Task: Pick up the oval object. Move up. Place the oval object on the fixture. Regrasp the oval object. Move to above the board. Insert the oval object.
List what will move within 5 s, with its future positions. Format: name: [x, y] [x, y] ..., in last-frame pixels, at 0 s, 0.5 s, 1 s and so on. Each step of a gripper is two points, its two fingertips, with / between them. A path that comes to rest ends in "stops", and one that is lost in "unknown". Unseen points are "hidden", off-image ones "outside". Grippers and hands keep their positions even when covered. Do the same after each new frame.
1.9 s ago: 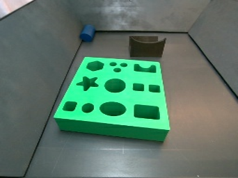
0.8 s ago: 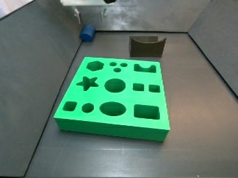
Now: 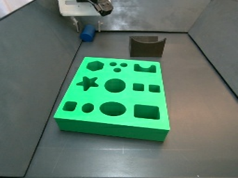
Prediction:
blue oval peg: [88, 33] [94, 33] [95, 33] [97, 33] [99, 33] [98, 25] [97, 14] [96, 1] hidden [105, 5] [118, 16]
gripper: [99, 31]/[80, 31] [107, 36]/[89, 36] [104, 39]/[96, 39] [104, 39]/[96, 39] [103, 39]/[95, 39] [103, 31]/[95, 31] [103, 20]/[94, 20] [102, 6]/[93, 7] outside [112, 11]/[101, 11] [125, 23]/[113, 23]

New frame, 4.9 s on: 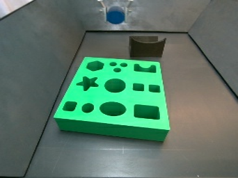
blue oval peg: [115, 15] [126, 19] [140, 1] [142, 12] [145, 22] [147, 31] [147, 37] [147, 39] stops
gripper: [122, 21]/[111, 22] [134, 25]/[122, 25] [147, 7]/[135, 8] [158, 5]/[146, 6] [156, 16]/[145, 16] [154, 37]/[144, 37] [154, 43]/[144, 43] [161, 41]/[138, 41] [165, 24]/[141, 24] [169, 11]/[143, 9] [171, 2]/outside

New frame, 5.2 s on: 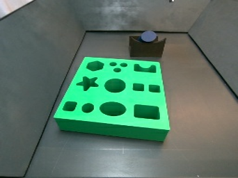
blue oval peg: [147, 39] [147, 39] [147, 39] [147, 39] [147, 39] [147, 39] [147, 39] [147, 39] [147, 39] [147, 39] [148, 25]
gripper: [171, 2]/outside [169, 2]/outside outside outside outside outside [159, 14]/[135, 13] [157, 29]/[135, 29] [157, 39]/[135, 40] [153, 39]/[140, 40] [153, 27]/[143, 28]

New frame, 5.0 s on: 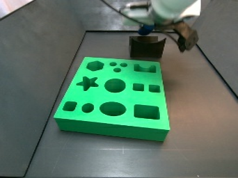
blue oval peg: [148, 25] [148, 10] [147, 0] hidden [136, 0] [125, 0] [118, 1] [117, 21] [115, 41] [113, 61] [112, 76]
gripper: [153, 27]/[143, 28] [155, 10]/[144, 10] outside outside outside outside outside [132, 7]/[106, 6] [130, 37]/[105, 36] [127, 61]/[104, 60] [122, 76]/[101, 74]

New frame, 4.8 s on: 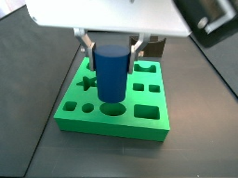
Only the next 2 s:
blue oval peg: [112, 74] [112, 80] [113, 86] [113, 92] [114, 96]
gripper: [124, 70]/[102, 68] [121, 82]/[100, 80] [120, 87]/[100, 85] [126, 88]/[106, 86] [125, 94]/[106, 92]

